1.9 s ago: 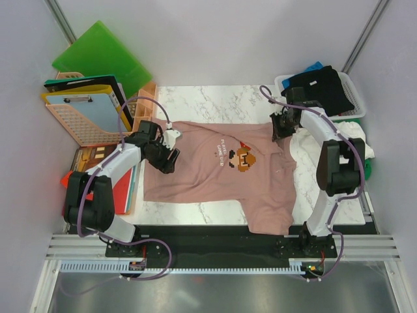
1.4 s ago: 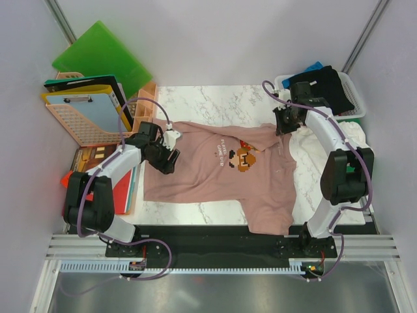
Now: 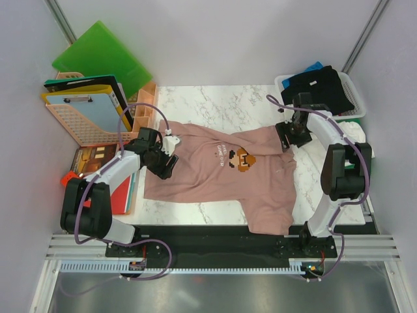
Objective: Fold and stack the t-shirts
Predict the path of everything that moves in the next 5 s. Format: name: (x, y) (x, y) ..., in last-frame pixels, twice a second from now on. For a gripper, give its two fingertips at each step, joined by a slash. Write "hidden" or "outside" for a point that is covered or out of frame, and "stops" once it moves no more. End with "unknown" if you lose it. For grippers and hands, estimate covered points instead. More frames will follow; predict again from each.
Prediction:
robot's left gripper: (161, 167)/(171, 176) (162, 148)/(173, 157) (167, 139)/(178, 145) (154, 121)/(167, 127) (158, 125)/(170, 130) (158, 126)/(166, 129) (161, 128)/(163, 129) (162, 129)/(162, 129) (164, 125)/(164, 125) (164, 139)/(164, 139) (160, 138)/(160, 138)
robot's right gripper: (283, 151)/(296, 147) (292, 145)/(309, 139) (289, 152)/(306, 147) (285, 157)/(301, 152) (288, 160)/(304, 155) (287, 162)/(303, 157) (287, 164)/(303, 158) (288, 164)/(304, 159) (286, 167)/(302, 162) (287, 167)/(302, 162) (284, 170)/(299, 164)

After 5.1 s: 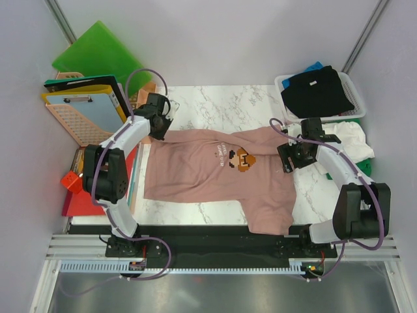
robot's left gripper: (160, 137)/(160, 137) (159, 138)/(159, 138) (159, 140)/(159, 140) (158, 147)/(158, 147) (157, 150)/(157, 150) (155, 151)/(155, 151) (153, 153)/(153, 153) (144, 152)/(156, 158) (148, 146)/(160, 152) (171, 156)/(180, 161) (173, 151)/(182, 157)
robot's right gripper: (284, 171)/(299, 164) (280, 162)/(290, 159) (285, 156)/(285, 156) (288, 133)/(288, 133) (290, 139)/(290, 139) (290, 149)/(290, 149) (290, 153)/(290, 153) (290, 157)/(290, 157) stops

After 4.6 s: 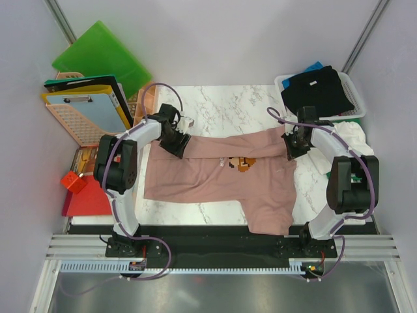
robot's right gripper: (289, 159)/(289, 159) (289, 158)/(289, 158) (270, 133)/(279, 130) (276, 145)/(285, 141) (276, 155)/(280, 155) (274, 151)/(279, 150) (277, 150)/(277, 150) (274, 152)/(282, 149) (277, 152)/(277, 152) (278, 153)/(278, 153) (276, 165)/(280, 163)

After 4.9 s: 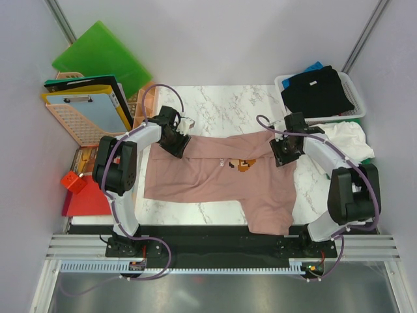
robot's right gripper: (276, 165)/(282, 163) (271, 155)/(274, 155) (273, 155)/(285, 153) (273, 153)/(278, 153) (275, 153)/(275, 153) (270, 153)/(270, 153) (270, 166)/(270, 166) (268, 169)/(279, 167) (276, 170)/(288, 168) (281, 169)/(292, 169) (286, 161)/(297, 161)

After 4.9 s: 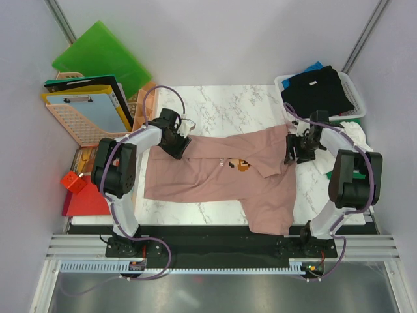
robot's right gripper: (285, 163)/(296, 162) (282, 160)/(293, 161) (286, 161)/(286, 161) (289, 157)/(293, 157) (289, 159)/(298, 159) (288, 166)/(289, 166) (294, 155)/(294, 155) (295, 164)/(304, 163) (282, 167)/(290, 164) (270, 169)/(278, 164) (263, 170)/(268, 166)

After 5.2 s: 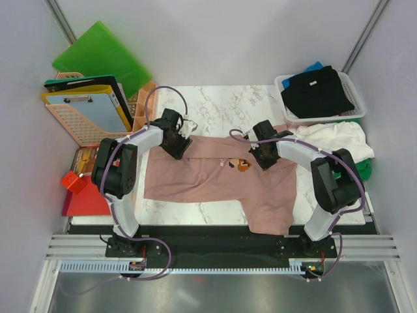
robot's right gripper: (264, 168)/(264, 168) (263, 166)/(263, 166) (262, 178)/(268, 173) (261, 176)/(267, 172) (263, 172)/(263, 172) (259, 168)/(259, 168) (257, 178)/(262, 175) (266, 172)/(278, 165) (282, 169)/(294, 166) (281, 165)/(292, 163) (284, 164)/(288, 163)

